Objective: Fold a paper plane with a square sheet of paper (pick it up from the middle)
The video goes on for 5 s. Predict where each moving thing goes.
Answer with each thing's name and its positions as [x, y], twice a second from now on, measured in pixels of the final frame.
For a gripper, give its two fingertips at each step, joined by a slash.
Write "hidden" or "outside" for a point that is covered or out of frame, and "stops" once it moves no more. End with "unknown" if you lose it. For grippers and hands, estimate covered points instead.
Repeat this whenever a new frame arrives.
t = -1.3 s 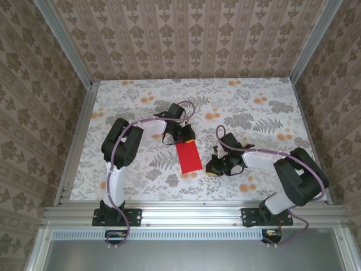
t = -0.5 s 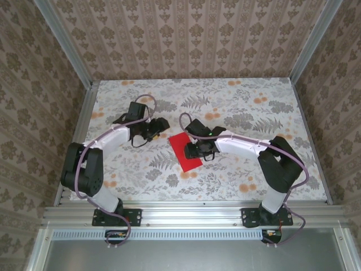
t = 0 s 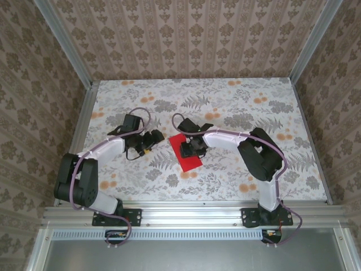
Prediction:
robot's left gripper: [153, 147]/[164, 137] [157, 156]/[168, 147] [155, 154]/[166, 145] [155, 155]/[166, 146] [170, 161]/[181, 154] [174, 160]/[183, 153] [175, 159]/[182, 154] [180, 154]/[186, 149] [184, 148]/[189, 144] [182, 151]/[186, 149] [179, 151]/[179, 151]
robot's right gripper: [185, 154]/[193, 153] [183, 149]/[191, 151] [177, 141]/[187, 137] [179, 143]/[191, 139] [185, 136]/[196, 139] [186, 135]/[196, 139] [186, 136]/[196, 139] [187, 136]/[196, 139] [187, 136]/[196, 139] stops

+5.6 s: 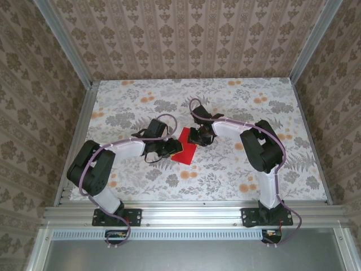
robot's left gripper: [180, 151]/[184, 148] [187, 147]/[192, 144] [187, 149]/[191, 146] [188, 146]/[192, 143] [187, 147]/[189, 146] [186, 148]/[188, 147] [186, 148]/[188, 146] [186, 148]/[188, 146] [186, 148]/[188, 146] [182, 151]/[187, 147] [180, 154]/[182, 153]
robot's right gripper: [190, 142]/[194, 143] [189, 142]/[193, 143] [189, 142]/[192, 143] [189, 141]/[193, 143] [188, 140]/[192, 142] [190, 139]/[196, 142] [188, 149]/[195, 152] [190, 150]/[193, 151] [189, 147]/[189, 147] stops

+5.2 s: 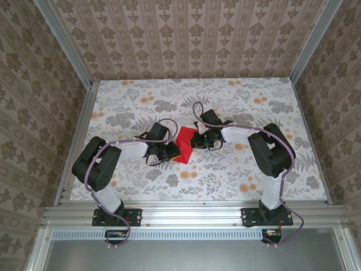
robot's left gripper: [180, 155]/[182, 153] [180, 155]/[181, 154] [180, 155]/[181, 155] [180, 155]/[181, 155] [180, 155]/[180, 155] [180, 155]/[181, 154] [187, 147]/[189, 146] [186, 151]/[187, 150] stops

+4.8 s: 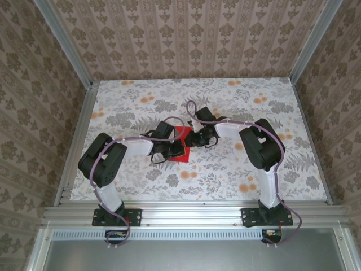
robot's left gripper: [186, 152]/[186, 152] [186, 152]/[186, 152] [186, 152]/[186, 152] [185, 152]/[185, 152] [185, 152]/[185, 152] [186, 152]/[186, 152] [188, 151]/[189, 151] [189, 157]/[191, 156] [191, 157]/[192, 157] [188, 153]/[190, 152] [180, 151]/[182, 150]

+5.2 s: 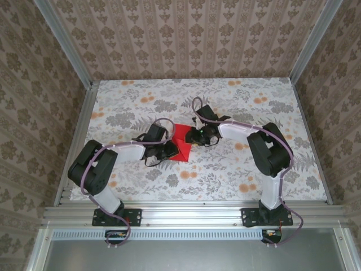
robot's left gripper: [178, 152]/[180, 151] [176, 153]/[178, 152] [176, 153]/[181, 150] [177, 153]/[182, 150] [178, 154]/[180, 153] [178, 154]/[179, 154] [178, 154]/[179, 153] [182, 148]/[184, 147] stops
robot's right gripper: [187, 142]/[191, 142] [184, 143]/[193, 142] [182, 147]/[189, 144] [183, 148]/[184, 147] [185, 146]/[185, 146] [187, 146]/[188, 146] [188, 146]/[188, 146] [188, 146]/[188, 146] [188, 146]/[188, 146] stops

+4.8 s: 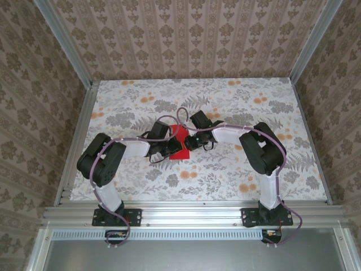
robot's right gripper: [187, 146]/[187, 145] [188, 141]/[191, 140] [186, 155]/[186, 155] [187, 156]/[187, 156] [187, 156]/[188, 156] [185, 153]/[186, 153] [188, 154]/[188, 154] [187, 155]/[188, 156] [189, 157]/[190, 157] stops

